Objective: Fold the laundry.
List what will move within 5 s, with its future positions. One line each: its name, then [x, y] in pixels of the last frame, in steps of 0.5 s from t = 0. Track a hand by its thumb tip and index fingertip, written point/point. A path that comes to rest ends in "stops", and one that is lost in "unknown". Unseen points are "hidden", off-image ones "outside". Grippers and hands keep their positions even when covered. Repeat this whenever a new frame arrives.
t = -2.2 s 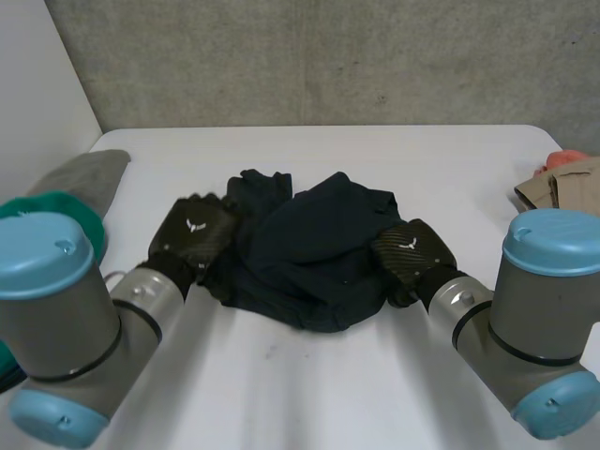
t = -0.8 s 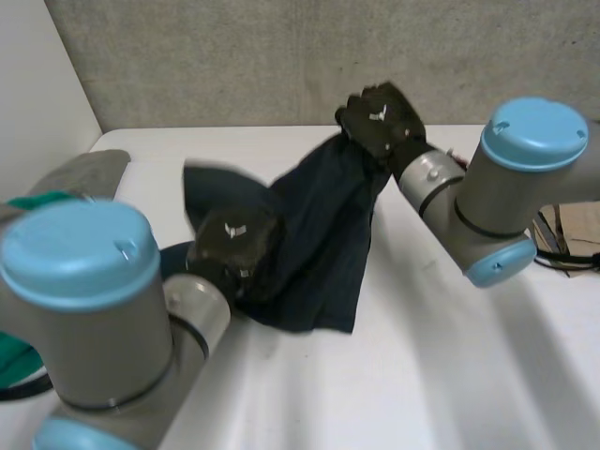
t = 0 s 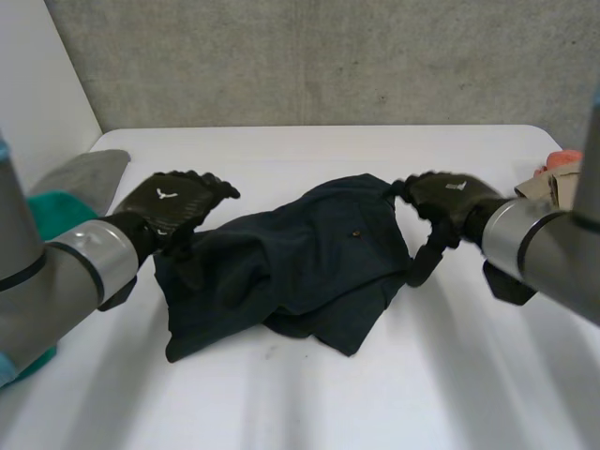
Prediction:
dark navy shorts: [286, 263] [282, 262] [293, 230] [306, 203] [301, 191] [312, 278] [311, 277] [314, 280] [318, 284] [309, 266] [316, 177]
left robot hand: [194, 285]/[238, 195] [217, 251]/[228, 234] [192, 167]/[199, 154] [180, 139]/[188, 124] [183, 217]/[202, 179] [183, 293]/[216, 210] [216, 327]/[234, 281] [212, 294]/[226, 262] [204, 255]/[215, 239] [205, 208]/[215, 194] [172, 108]/[183, 100]
right robot hand: [412, 282]/[386, 193] [388, 258]/[378, 227] [406, 165]/[395, 139] [415, 138]/[404, 115] [416, 223]/[387, 175] [427, 279]/[388, 186] [422, 256]/[382, 176] [445, 273]/[392, 194] [466, 279]/[401, 200] [407, 253]/[375, 207] [409, 142]/[396, 127]

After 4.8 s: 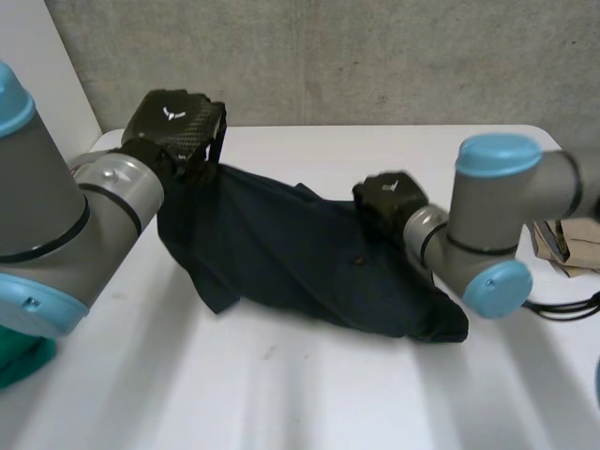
dark navy shorts: [304, 256] [335, 58] [333, 263] [341, 265] [349, 266] [345, 222] [320, 112] [306, 140] [303, 242] [301, 313] [294, 313]
left robot hand: [205, 180]/[215, 167] [122, 0]/[136, 0] [203, 374]/[235, 339] [211, 350]/[236, 317] [219, 325]/[237, 295] [203, 241]/[217, 219] [152, 69]/[165, 63] [168, 124]/[183, 113] [181, 283]/[210, 237] [175, 359]/[215, 287] [206, 254]/[225, 227]
right robot hand: [372, 237]/[360, 211] [464, 0]/[450, 0] [426, 325]/[401, 286] [431, 301]/[411, 264] [437, 277]/[421, 241] [443, 204]/[429, 177] [448, 58]/[435, 51] [415, 93]/[402, 79] [402, 242]/[384, 218] [417, 359]/[392, 331] [419, 360]/[388, 325]

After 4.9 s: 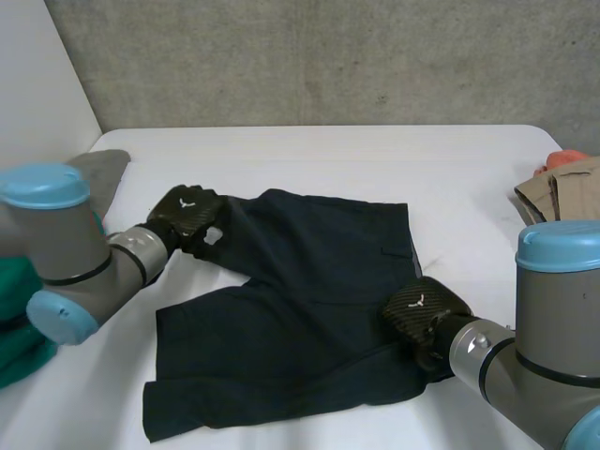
dark navy shorts: [294, 314] [293, 311] [290, 310] [287, 310] [293, 312] [304, 290] [308, 258] [308, 256] [313, 263] [318, 271] [323, 279]
left robot hand: [206, 251]/[226, 222] [207, 265]/[222, 244] [193, 313]/[211, 284] [178, 361]/[199, 325] [173, 363]/[196, 327] [192, 285]/[209, 255] [227, 213]/[245, 136] [228, 283]/[247, 202] [258, 291]/[281, 214] [295, 279]/[323, 204] [332, 267]/[366, 194]
right robot hand: [418, 360]/[387, 325] [424, 360]/[394, 324] [421, 357]/[389, 319] [418, 353]/[384, 313] [421, 352]/[387, 311] [414, 286]/[389, 249] [411, 217]/[392, 153] [413, 273]/[398, 230] [414, 275]/[399, 226] [416, 258]/[398, 194] [417, 242]/[397, 162]

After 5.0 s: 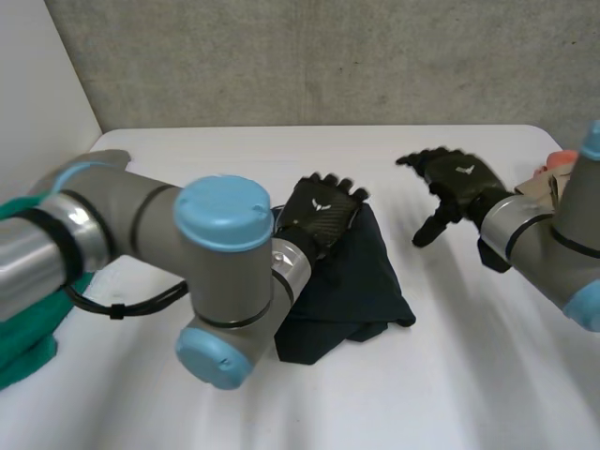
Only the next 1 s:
left robot hand: [332, 267]/[366, 194] [286, 284]/[315, 204] [288, 290]/[361, 180]
right robot hand: [417, 242]/[397, 162] [406, 267]/[377, 191] [374, 327]/[340, 244]

